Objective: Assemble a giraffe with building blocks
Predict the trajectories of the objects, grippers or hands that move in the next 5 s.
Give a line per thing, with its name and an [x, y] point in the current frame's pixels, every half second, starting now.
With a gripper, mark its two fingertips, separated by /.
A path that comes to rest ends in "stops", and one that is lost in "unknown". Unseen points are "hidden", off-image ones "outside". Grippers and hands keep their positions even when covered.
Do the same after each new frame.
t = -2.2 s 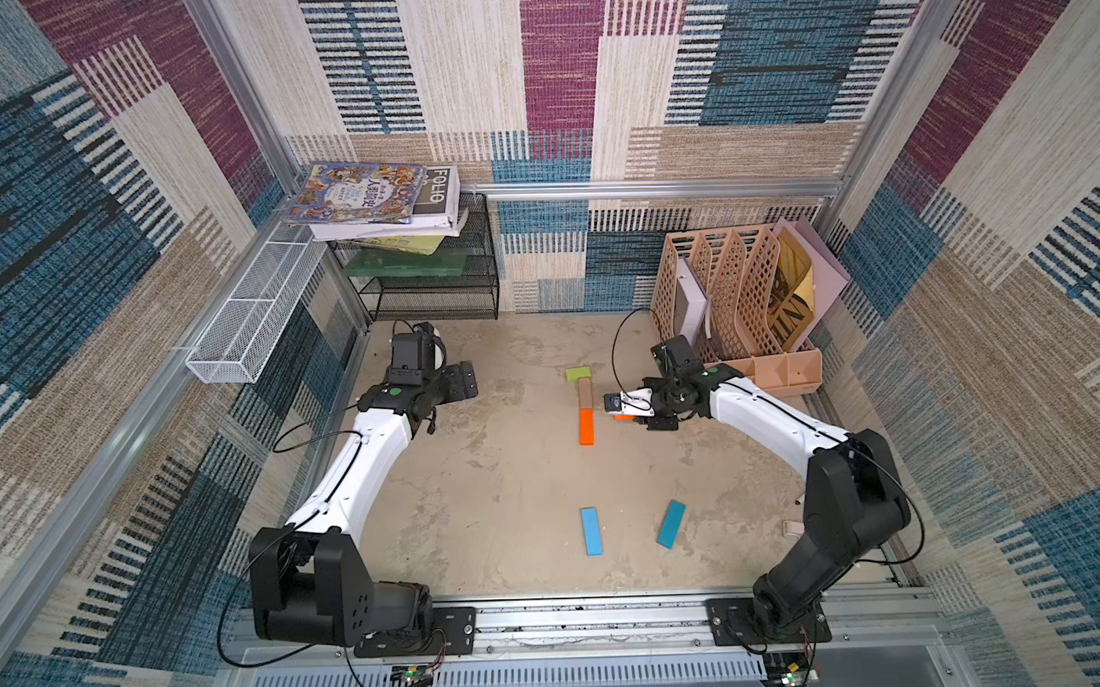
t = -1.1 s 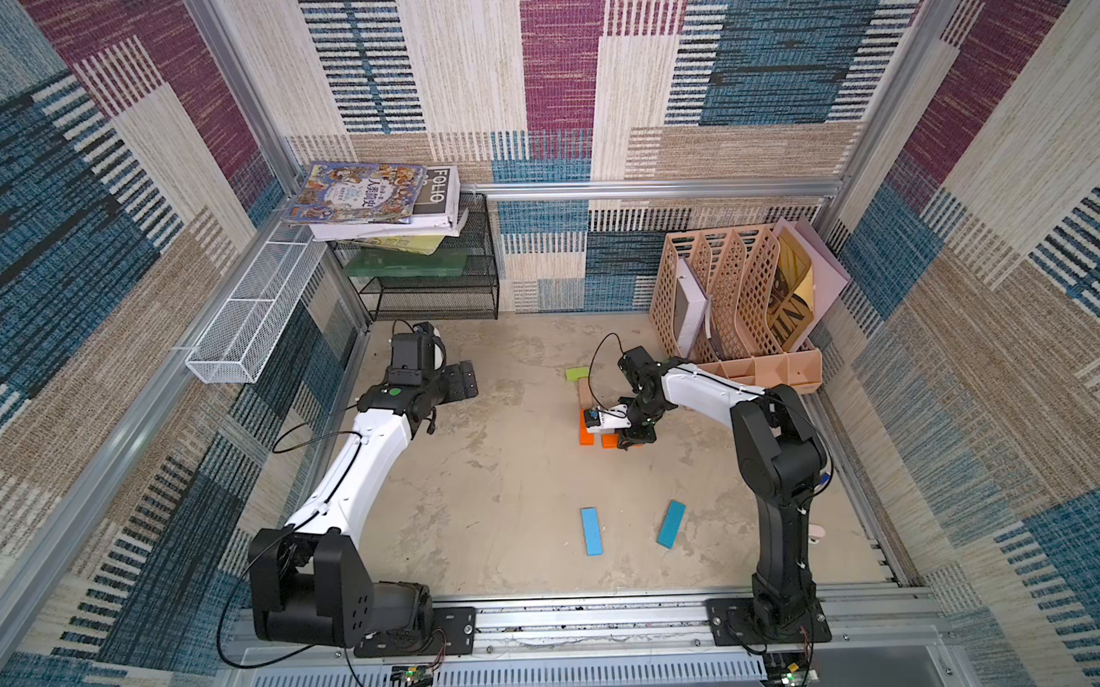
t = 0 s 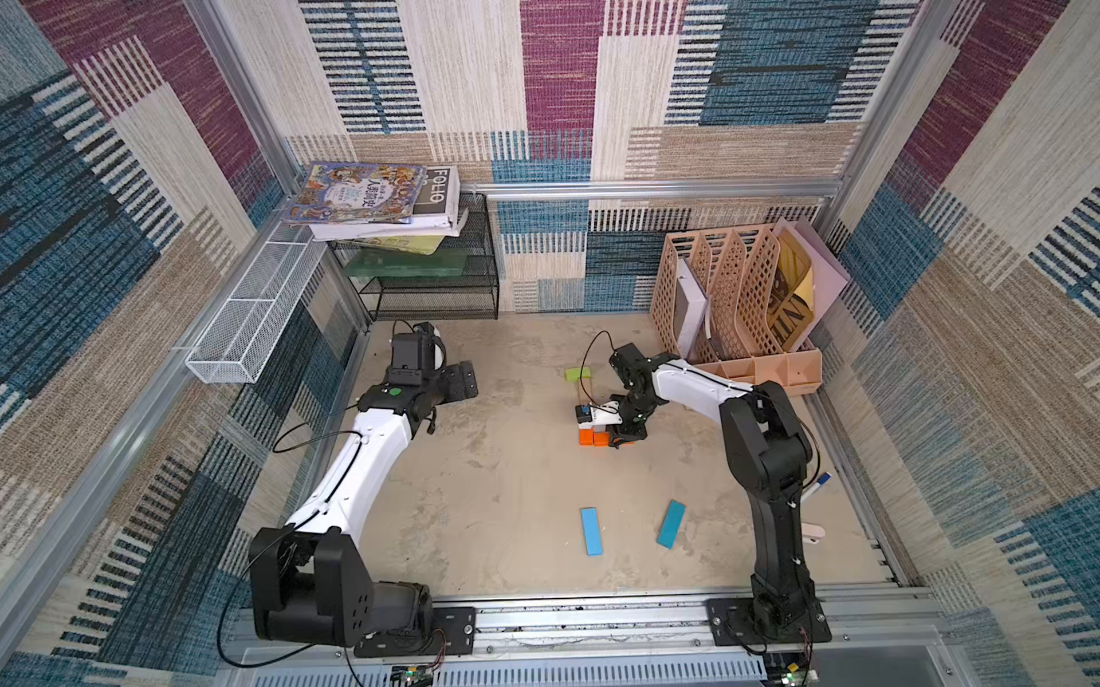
teal block: [670, 524] [670, 524] [670, 524] hidden [670, 525] [670, 527] [643, 479] stops
robot's right gripper: [611, 446]/[609, 434] [620, 433]/[617, 408] [595, 464]/[618, 419] [653, 515]/[677, 512] [669, 520]/[699, 530] [658, 527]/[685, 538] [648, 525]/[661, 526] [638, 494]/[650, 491] [636, 495]/[654, 492] [632, 485]/[647, 483] [630, 472]/[643, 470]

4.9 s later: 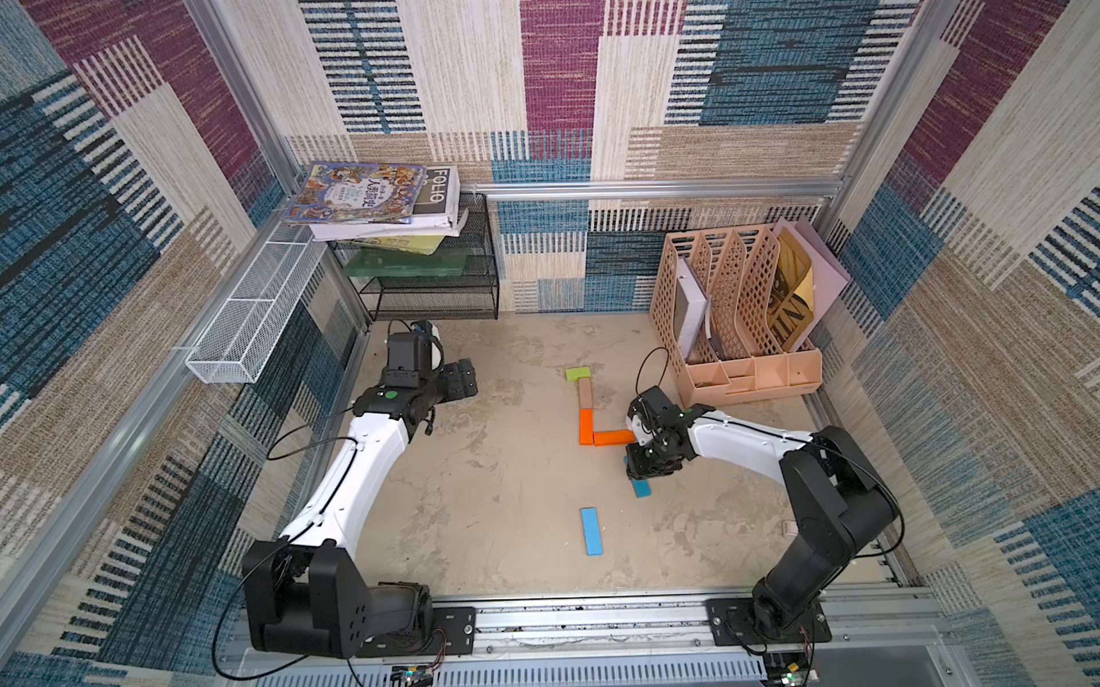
light blue block: [591, 531] [591, 531] [591, 531] [591, 531] [591, 531] hidden hidden hidden hidden [586, 484] [587, 476]
robot's left gripper: [433, 380]/[474, 372] [433, 381]/[474, 372] [433, 381]/[474, 373] [436, 380]/[476, 372] [553, 475]/[593, 485] [584, 542]/[623, 538] [585, 544]/[606, 539] [591, 547]/[601, 545] [560, 526]/[574, 527] [576, 501]/[588, 502] [583, 485]/[595, 486]
robot's right gripper: [630, 474]/[644, 472] [629, 465]/[642, 464] [629, 462]/[642, 461] [624, 461]/[648, 458] [659, 429]/[699, 425] [665, 437]/[706, 439] stops

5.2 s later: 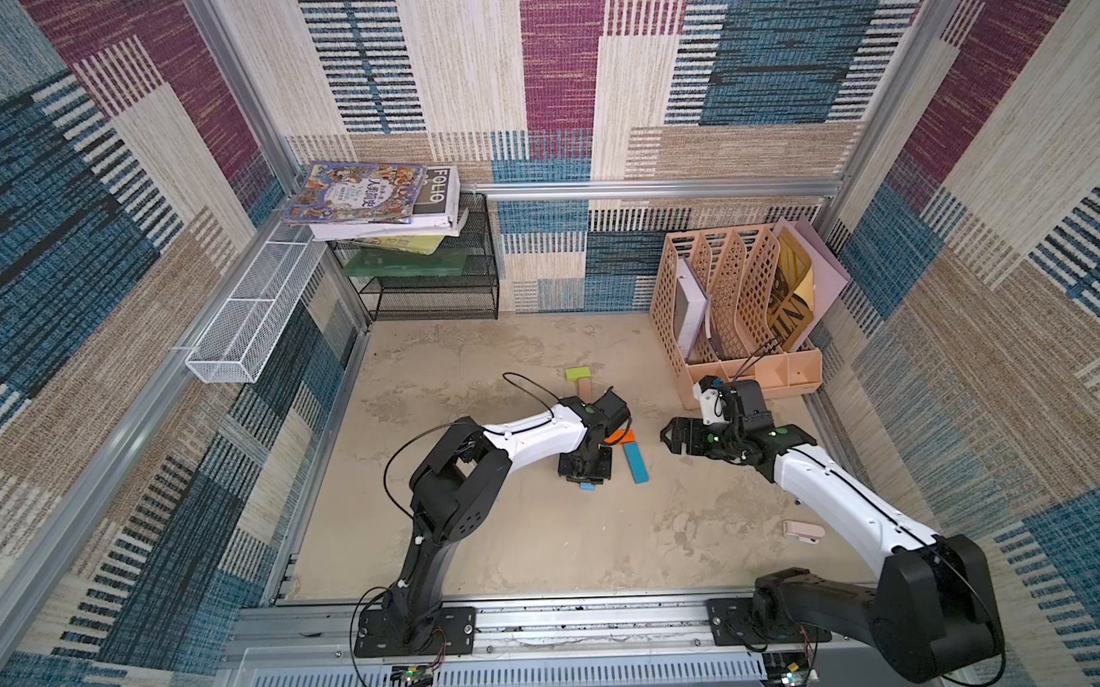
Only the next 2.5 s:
robot's left gripper: [582, 481]/[595, 482] [582, 478]/[594, 479] [579, 478]/[596, 479] [549, 411]/[598, 418] [418, 407]/[463, 407] [424, 400]/[465, 402]
robot's right gripper: [662, 434]/[699, 437] [662, 434]/[699, 438] [662, 436]/[698, 439] [685, 410]/[724, 415] [730, 405]/[775, 408] [715, 409]/[757, 409]

